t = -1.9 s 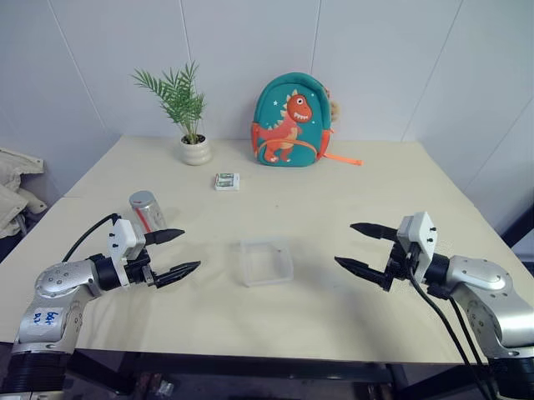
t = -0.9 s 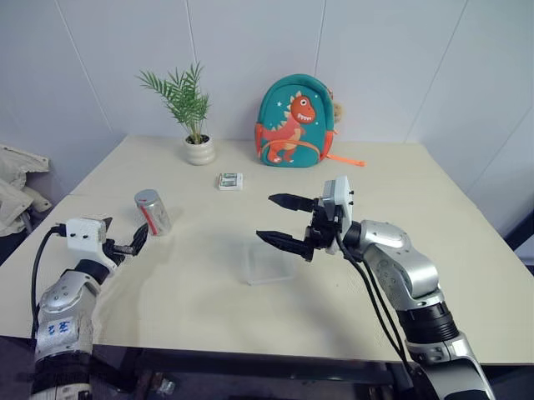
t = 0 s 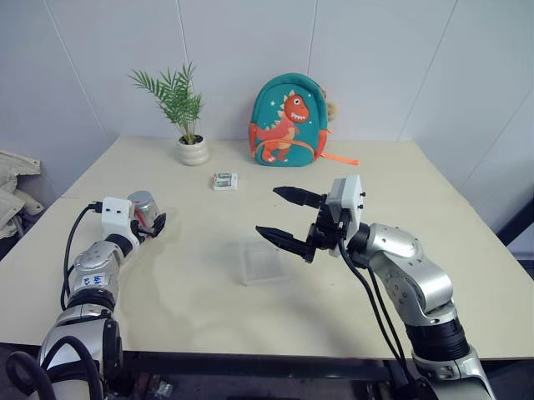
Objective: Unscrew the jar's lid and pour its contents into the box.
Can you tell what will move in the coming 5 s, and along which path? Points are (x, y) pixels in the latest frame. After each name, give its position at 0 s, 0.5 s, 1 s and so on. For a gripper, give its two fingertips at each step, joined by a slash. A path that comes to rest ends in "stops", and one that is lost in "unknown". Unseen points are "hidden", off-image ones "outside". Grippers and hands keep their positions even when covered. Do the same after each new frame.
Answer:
silver jar with red stripe: (147, 215) (144, 216) (169, 212) (222, 235) (245, 245) (247, 245) (249, 249) (251, 261) (256, 272) (258, 274) (251, 267)
gray jar lid with red mark: (140, 199) (139, 199) (162, 196) (217, 215) (242, 223) (245, 224) (246, 227) (249, 236) (256, 247) (258, 249) (250, 243)
left gripper: (132, 205)/(165, 213) (128, 207)/(154, 209) (157, 202)/(182, 208) (216, 220)/(233, 235) (242, 228)/(256, 247) (243, 229)/(257, 248) (245, 231)/(259, 251) (249, 241)/(263, 264) (256, 252)/(268, 277) (257, 255)/(270, 280) (250, 248)/(264, 272)
right gripper: (273, 189)/(255, 227) (284, 190)/(264, 224) (273, 171)/(253, 206) (250, 189)/(231, 220) (242, 202)/(221, 229) (242, 208)/(222, 232) (239, 213)/(224, 235) (234, 223)/(229, 249) (235, 238)/(243, 267) (243, 231)/(252, 267) (250, 204)/(254, 240)

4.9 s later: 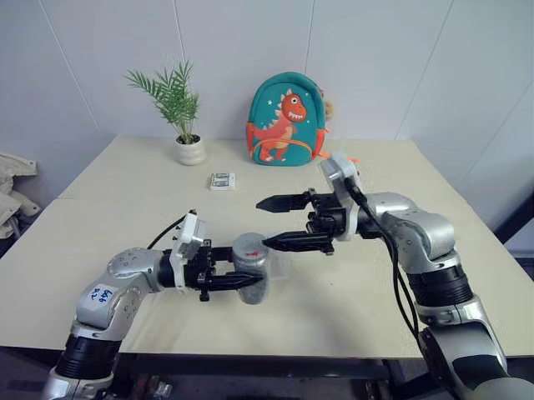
silver jar with red stripe: (251, 272) (250, 248) stops
gray jar lid with red mark: (250, 247) (248, 226) stops
left gripper: (251, 252)/(264, 277) (247, 233)/(264, 252) (249, 231)/(265, 251) (249, 229)/(266, 249) (247, 231)/(264, 249) stops
right gripper: (255, 206)/(261, 242) (231, 198)/(225, 231) (229, 203)/(221, 237) (235, 204)/(224, 236) (273, 203)/(262, 226) (267, 197)/(255, 224) (238, 203)/(228, 238) (243, 206)/(235, 238) (258, 202)/(250, 230) (263, 198)/(256, 224) (239, 203)/(234, 234)

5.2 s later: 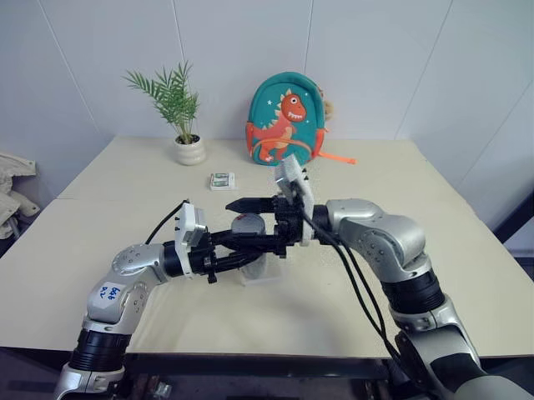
silver jar with red stripe: (250, 248) (250, 248) (250, 248) (250, 248) (249, 248) (248, 248) (248, 248) (250, 248) (251, 248) (250, 248) (240, 244)
gray jar lid with red mark: (248, 225) (248, 224) (248, 224) (248, 223) (247, 223) (245, 224) (245, 225) (247, 224) (248, 223) (245, 202) (326, 192)
left gripper: (247, 233)/(264, 252) (247, 233)/(264, 252) (247, 233)/(264, 252) (247, 233)/(264, 251) (246, 233)/(263, 251) (244, 233)/(261, 252) (245, 233)/(262, 252) (246, 233)/(262, 252) (248, 233)/(264, 251) (247, 233)/(264, 251) (237, 231)/(254, 246)
right gripper: (224, 208)/(219, 242) (229, 208)/(223, 242) (240, 208)/(234, 240) (248, 209)/(241, 239) (255, 210)/(249, 240) (264, 209)/(258, 236) (264, 208)/(260, 236) (240, 209)/(236, 239) (232, 213)/(229, 237) (229, 194)/(224, 210) (320, 182)/(306, 193)

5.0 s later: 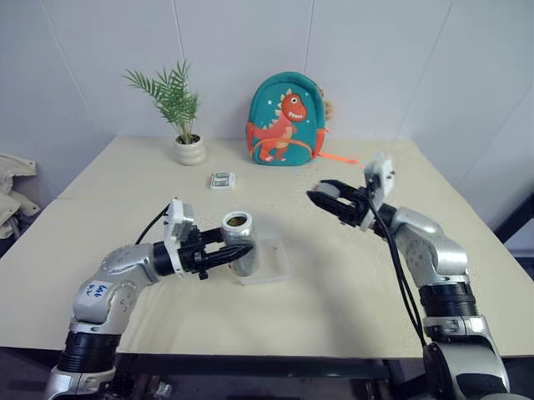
silver jar with red stripe: (240, 244) (240, 231) (231, 218) (219, 208) (230, 223) (239, 221) (251, 205) (263, 192) (245, 188) (170, 197) (128, 219)
gray jar lid with red mark: (326, 192) (368, 240) (367, 244) (368, 244) (369, 245) (371, 246) (372, 246) (374, 246) (373, 246) hidden hidden
small brown seed: hidden hidden hidden hidden hidden hidden hidden (267, 268) (284, 276) (279, 274) (279, 274)
left gripper: (237, 231)/(254, 246) (236, 219)/(254, 235) (227, 207)/(246, 221) (214, 195)/(234, 211) (227, 214)/(243, 228) (236, 212)/(252, 229) (251, 199)/(264, 211) (269, 187)/(278, 196) (247, 181)/(259, 187) (158, 192)/(182, 194) (112, 211)/(138, 212)
right gripper: (320, 182)/(306, 193) (372, 228)/(353, 234) (373, 218)/(348, 232) (331, 200)/(314, 236) (338, 204)/(321, 239) (352, 223)/(340, 260) (342, 221)/(329, 255) (332, 218)/(317, 248) (329, 215)/(313, 243) (317, 209)/(303, 238) (293, 204)/(281, 235)

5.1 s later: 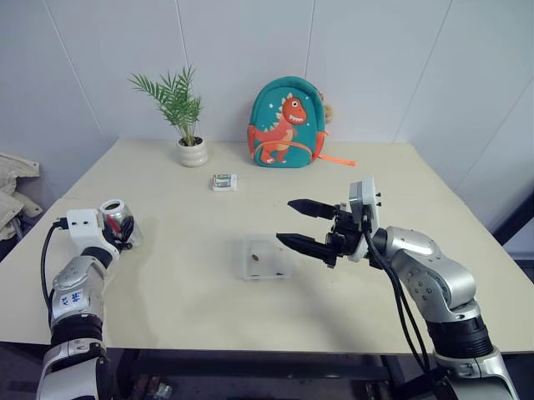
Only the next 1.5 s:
left gripper: (105, 215)/(131, 216) (93, 240)/(131, 241) (93, 257)/(134, 267) (167, 217)/(187, 251)
right gripper: (287, 203)/(275, 235) (287, 208)/(278, 241) (295, 210)/(287, 244) (325, 224)/(320, 260)

